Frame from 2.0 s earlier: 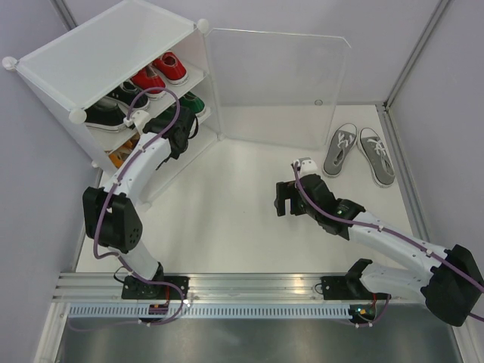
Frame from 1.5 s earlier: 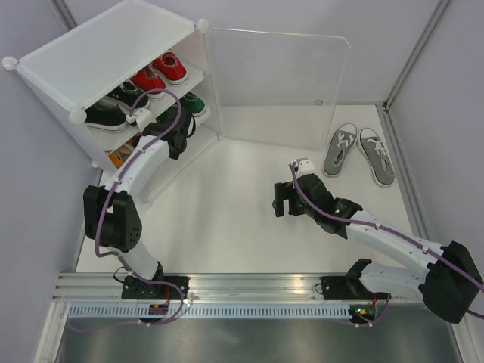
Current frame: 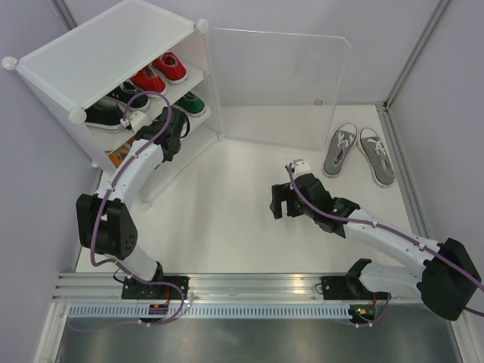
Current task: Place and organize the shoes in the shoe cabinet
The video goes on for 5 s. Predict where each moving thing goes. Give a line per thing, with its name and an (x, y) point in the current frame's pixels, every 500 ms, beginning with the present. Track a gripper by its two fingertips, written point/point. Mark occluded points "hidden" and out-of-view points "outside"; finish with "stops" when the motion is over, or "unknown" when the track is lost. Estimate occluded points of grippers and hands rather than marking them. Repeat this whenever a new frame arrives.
grey sneaker: (340, 150) (340, 150) (340, 150) (340, 150) (340, 150) (340, 150) (340, 150) (340, 150) (340, 150) (339, 150) (298, 185)
robot's left gripper: (151, 161)/(161, 150) (147, 170)/(163, 152) (157, 164)/(161, 159) (156, 159)/(159, 156) (174, 177)/(194, 164) (198, 194)/(223, 193) (201, 194)/(225, 198) (199, 195)/(222, 200) stops
robot's right gripper: (272, 206)/(295, 200) (272, 207)/(295, 201) (272, 208)/(295, 201) (272, 208)/(295, 201) (283, 194)/(308, 189) (343, 165)/(365, 175) (368, 161)/(386, 171) (358, 156)/(377, 165) (345, 153)/(361, 162) (344, 166)/(345, 166) (306, 200)/(306, 200)

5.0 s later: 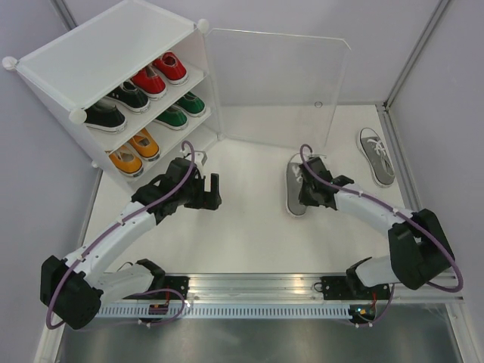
grey sneaker: (297, 185) (220, 182) (215, 187) (214, 188) (213, 189) (202, 186) (171, 168) (168, 168) (165, 169) stops
robot's left gripper: (196, 198)/(220, 201) (194, 205)/(218, 201) (198, 212)/(219, 201) (208, 208)/(223, 198) (216, 211)/(225, 205) (208, 212)/(208, 212) (176, 185)/(176, 185) (167, 183)/(168, 183) (161, 186)/(175, 174) (173, 198)/(192, 184) (176, 196)/(182, 191)
robot's right gripper: (305, 200)/(305, 200) (234, 191)/(236, 191) (242, 184)/(263, 180) (273, 195)/(297, 192) (276, 196)/(301, 193) (274, 198)/(299, 194) (275, 199)/(298, 195) (276, 204)/(300, 199) (275, 204)/(298, 200) (273, 206)/(296, 201) (272, 207)/(294, 202)

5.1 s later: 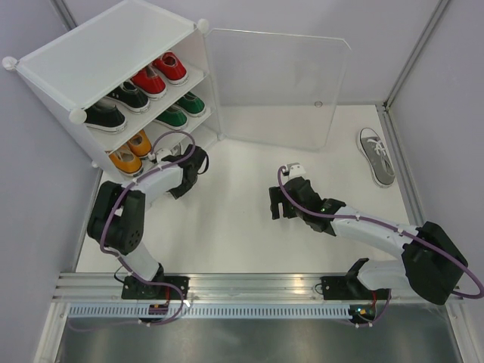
grey sneaker: (162, 169) (158, 167) (158, 167) (158, 167) (157, 166) (154, 165) (152, 164) (150, 163) stops
robot's left gripper: (173, 194)/(178, 190) (176, 185)/(184, 177) (162, 190)/(184, 180) (158, 181)/(181, 175) (162, 180)/(177, 178) (171, 177)/(171, 177) (163, 182)/(163, 182) (160, 180)/(160, 180) (159, 180)/(164, 176) (159, 185)/(170, 174) (169, 191)/(172, 189)

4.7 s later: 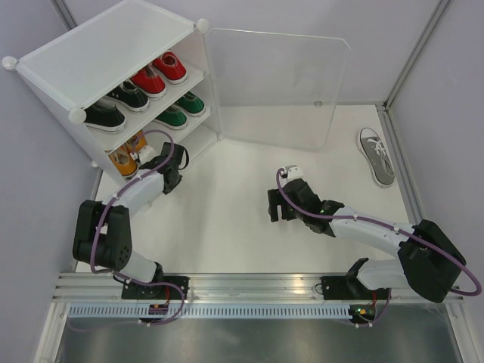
grey sneaker: (377, 157) (377, 157) (377, 157) (377, 157) (377, 157) (377, 157) (376, 157) (374, 157) (354, 177) (289, 189) (211, 171)
robot's left gripper: (166, 187)/(170, 183) (167, 189)/(171, 186) (166, 188)/(170, 185) (170, 189)/(183, 178) (185, 203)/(207, 195) (188, 201)/(211, 199) (184, 199)/(207, 197) (182, 198)/(205, 196) (177, 196)/(201, 194) (173, 195)/(198, 192) (173, 198)/(197, 194)
robot's right gripper: (270, 210)/(291, 205) (270, 211)/(291, 205) (270, 212)/(291, 206) (275, 203)/(298, 198) (325, 166)/(350, 173) (363, 141)/(384, 153) (366, 155)/(384, 167) (363, 162)/(372, 167) (346, 176)/(346, 176) (287, 202)/(287, 202) (210, 181)/(211, 181)

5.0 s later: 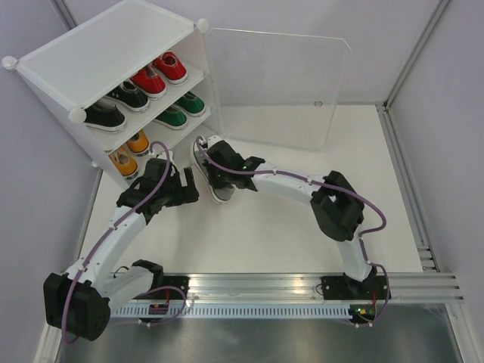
grey sneaker: (211, 171) (207, 178) (206, 178) (206, 178) (193, 169) (180, 159) (175, 157) (170, 161) stops
robot's left gripper: (173, 198)/(197, 194) (183, 203)/(205, 195) (200, 204)/(217, 195) (203, 201)/(215, 194) (202, 194)/(202, 194) (179, 169)/(179, 169) (172, 169)/(172, 169) (162, 180)/(166, 173) (168, 177)/(182, 159) (175, 191)/(193, 178) (176, 190)/(189, 182)
robot's right gripper: (212, 181)/(212, 181) (211, 184)/(227, 175) (275, 188)/(301, 182) (281, 194)/(307, 189) (279, 196)/(305, 190) (279, 197)/(304, 191) (278, 199)/(303, 193) (277, 200)/(302, 193) (275, 202)/(299, 195) stops

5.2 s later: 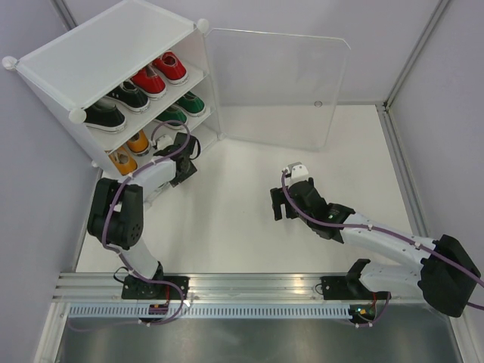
robot's left gripper: (176, 181)/(187, 173) (177, 180)/(187, 173) (176, 178)/(185, 172) (175, 176)/(183, 170) (171, 180)/(185, 169) (176, 178)/(185, 172) (178, 172)/(180, 171) (175, 174)/(183, 168) (165, 176)/(174, 170) (138, 179)/(146, 173) (130, 174)/(137, 169)

